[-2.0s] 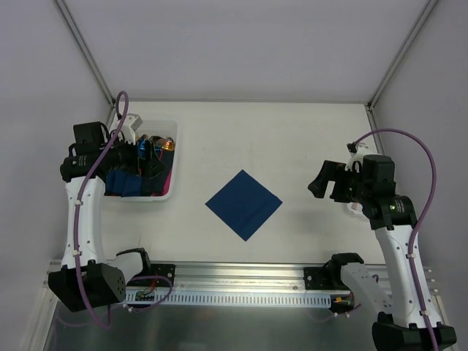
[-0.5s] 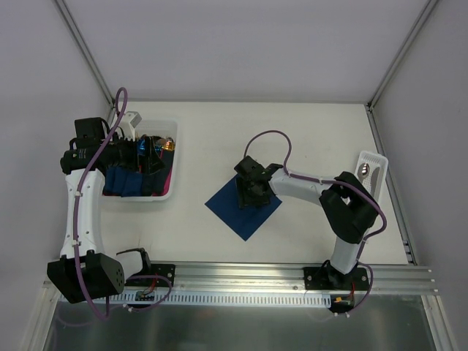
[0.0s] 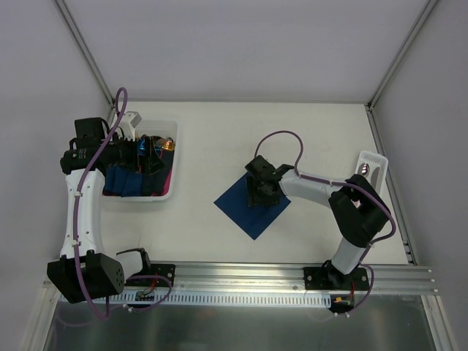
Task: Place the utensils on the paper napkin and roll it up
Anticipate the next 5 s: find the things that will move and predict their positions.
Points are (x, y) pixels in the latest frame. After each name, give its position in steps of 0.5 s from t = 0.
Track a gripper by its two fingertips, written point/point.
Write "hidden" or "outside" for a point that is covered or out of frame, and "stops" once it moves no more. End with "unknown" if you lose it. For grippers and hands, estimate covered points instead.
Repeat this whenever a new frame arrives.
spoon with pink handle: (360, 185) (360, 185) (360, 185) (360, 185) (356, 175) (352, 165) (348, 155) (271, 181) (252, 190) stops
robot's right gripper: (252, 207)/(266, 206) (250, 194)/(266, 192) (345, 157)/(357, 163) (363, 189)/(370, 194) (358, 190)/(364, 193) (360, 193)/(361, 194) (349, 157)/(351, 157) (262, 192)/(263, 192) (251, 194)/(253, 194) stops

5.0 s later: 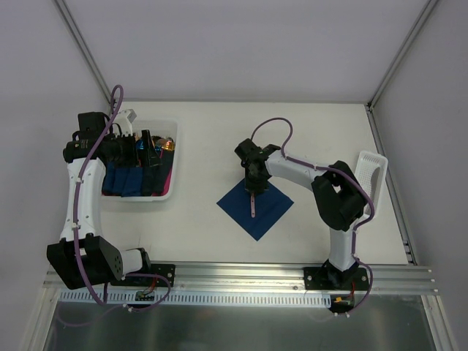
robot's left gripper: (139, 162)/(161, 161) (139, 162)/(161, 161) (139, 162)/(161, 161) (139, 162)/(161, 161) (141, 156)/(163, 156) (142, 157)/(163, 156) (141, 152)/(163, 152) (145, 151)/(165, 150) (146, 149)/(165, 148) (147, 146)/(166, 146) (147, 145)/(166, 144)
robot's right gripper: (253, 195)/(254, 195) (253, 196)/(255, 196) (253, 198)/(256, 198) (249, 182)/(257, 183) (363, 162)/(368, 164) (369, 192)/(374, 193) (376, 201)/(380, 203) (377, 198)/(385, 200) (377, 195)/(386, 198) (377, 194)/(386, 195) (377, 193)/(387, 194)

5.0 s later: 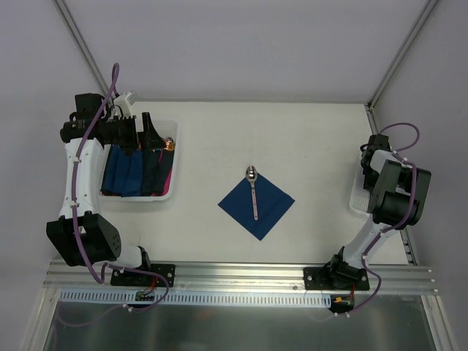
silver table knife: hidden (366, 186) (365, 186) (365, 186) (365, 186) (365, 185) (364, 183) (363, 180) (366, 167) (305, 151) (280, 173)
robot's right gripper: (377, 193)/(387, 194) (372, 190)/(392, 191) (373, 162)/(388, 163) (358, 176)/(367, 178) (361, 184)/(371, 186) (361, 186)/(367, 187) (364, 186)/(364, 186) (364, 180)/(364, 180) (365, 166)/(365, 166) (303, 154)/(303, 154) (266, 186)/(266, 186)

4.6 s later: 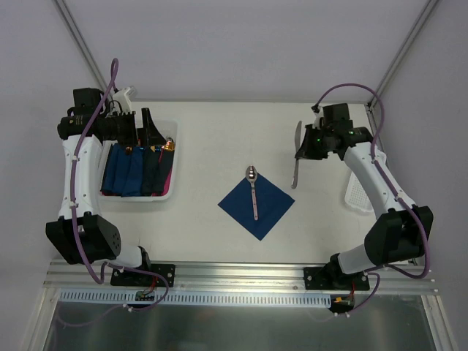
silver table knife: (297, 155) (277, 175) (260, 193) stops
robot's left gripper: (146, 142)/(166, 141) (147, 147)/(167, 147) (147, 149)/(167, 148) (147, 149)/(167, 148) (147, 149)/(167, 148) (148, 150)/(167, 149) (148, 150)/(167, 149) (147, 150)/(167, 149) (147, 150)/(167, 149) (171, 158)/(187, 161) (214, 182)/(219, 184)
robot's right gripper: (299, 156)/(299, 156) (265, 186)/(265, 186) (262, 192)/(262, 192) (261, 195)/(261, 195) (259, 192)/(259, 192) (258, 192)/(259, 192) (256, 192)/(260, 192) (258, 191)/(261, 191) (259, 191)/(261, 191) (259, 190)/(261, 190) (269, 186)/(269, 186)

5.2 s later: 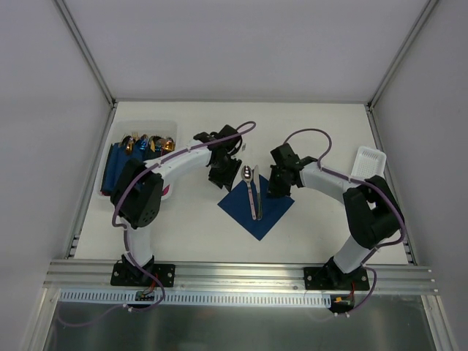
robot's left gripper: (222, 187)/(229, 190) (229, 185)/(240, 187) (231, 187)/(244, 190) (231, 186)/(246, 189) (230, 185)/(247, 189) (219, 150)/(240, 165) (246, 226)/(247, 236) (260, 234)/(260, 242) (261, 236)/(262, 244) (261, 240)/(261, 240) (258, 238)/(258, 239)
robot's right gripper: (268, 196)/(268, 196) (263, 196)/(263, 196) (263, 195)/(263, 195) (262, 195)/(262, 195) (261, 195)/(261, 195) (264, 167)/(269, 170) (308, 183)/(314, 188) (311, 197)/(317, 202) (314, 197)/(319, 202) stops

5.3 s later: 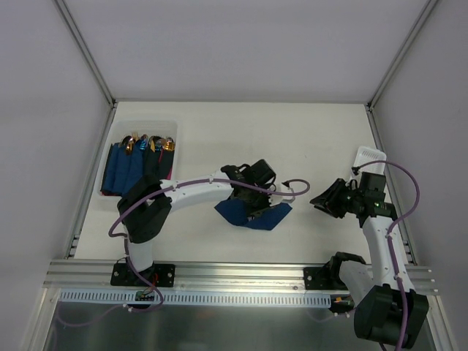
robot's left gripper: (260, 217)/(260, 218) (255, 210)/(255, 210) (255, 206)/(255, 206) (256, 206)/(256, 206) (257, 205)/(257, 205) (257, 205)/(257, 205) (257, 205)/(257, 205) (247, 188)/(250, 195) (249, 217)/(250, 219) (251, 219)/(253, 220) (245, 217)/(246, 218)
robot's right gripper: (312, 202)/(315, 205) (304, 209)/(306, 211) (285, 214)/(286, 215) (274, 213)/(275, 214) (264, 217)/(265, 217) (259, 214)/(260, 215) (260, 218)/(260, 218) stops

